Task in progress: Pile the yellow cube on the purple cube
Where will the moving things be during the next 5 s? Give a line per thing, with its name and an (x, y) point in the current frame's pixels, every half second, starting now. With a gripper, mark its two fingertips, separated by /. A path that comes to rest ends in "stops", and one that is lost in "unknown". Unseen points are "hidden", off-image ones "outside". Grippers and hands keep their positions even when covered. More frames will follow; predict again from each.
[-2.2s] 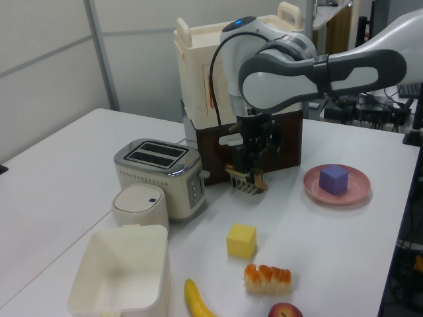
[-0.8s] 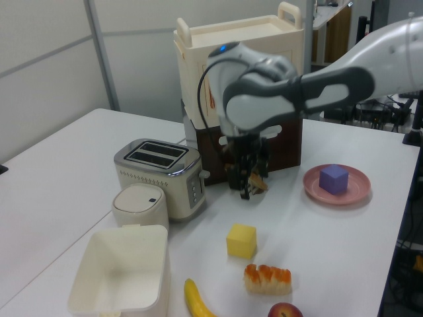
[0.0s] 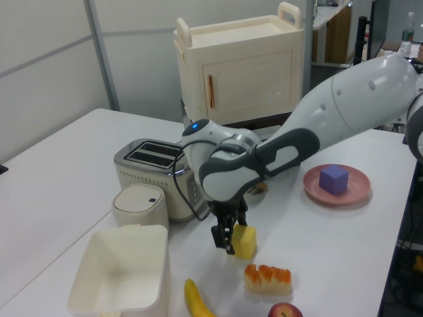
yellow cube: (242, 241) (260, 202) (311, 157) (340, 154) (340, 159) (328, 162) (327, 162) (326, 163) (335, 169) stops
purple cube: (334, 180) (334, 180) (334, 180) (334, 180) (331, 180) (319, 182) stops
gripper: (245, 230)/(232, 253) (254, 203)/(245, 216) (318, 141)/(309, 151) (350, 148)/(342, 157) (343, 154)/(335, 162) (331, 158)/(322, 166) (329, 155)/(314, 167) (325, 147)/(310, 159) (316, 135)/(300, 147) (308, 130)/(291, 142) (324, 122)/(306, 135)

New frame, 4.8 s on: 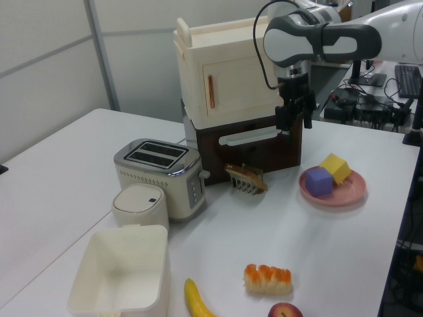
yellow cube: (335, 169) (335, 169) (335, 169) (338, 169) (337, 168) (327, 160) (319, 156) stops
purple cube: (319, 182) (319, 182) (319, 182) (319, 179) (320, 179) (316, 178) (314, 177) (323, 175) stops
gripper: (309, 129)/(291, 142) (346, 124)/(326, 136) (350, 151)/(328, 162) (351, 162)/(329, 173) (347, 163)/(329, 172) (336, 152)/(322, 157) (326, 150)/(313, 155) (324, 152)/(311, 157) (327, 151)/(314, 155) (330, 148)/(318, 153) (335, 144)/(314, 153)

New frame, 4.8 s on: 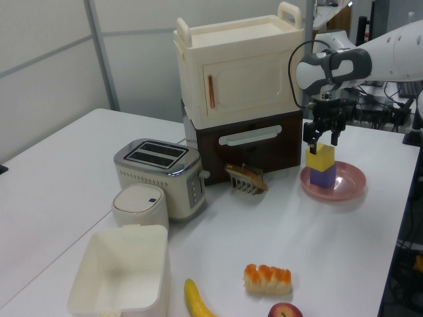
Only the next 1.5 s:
gripper: (333, 146)/(315, 154) (333, 141)/(312, 150) (303, 132)/(282, 145) (273, 141)/(253, 157)

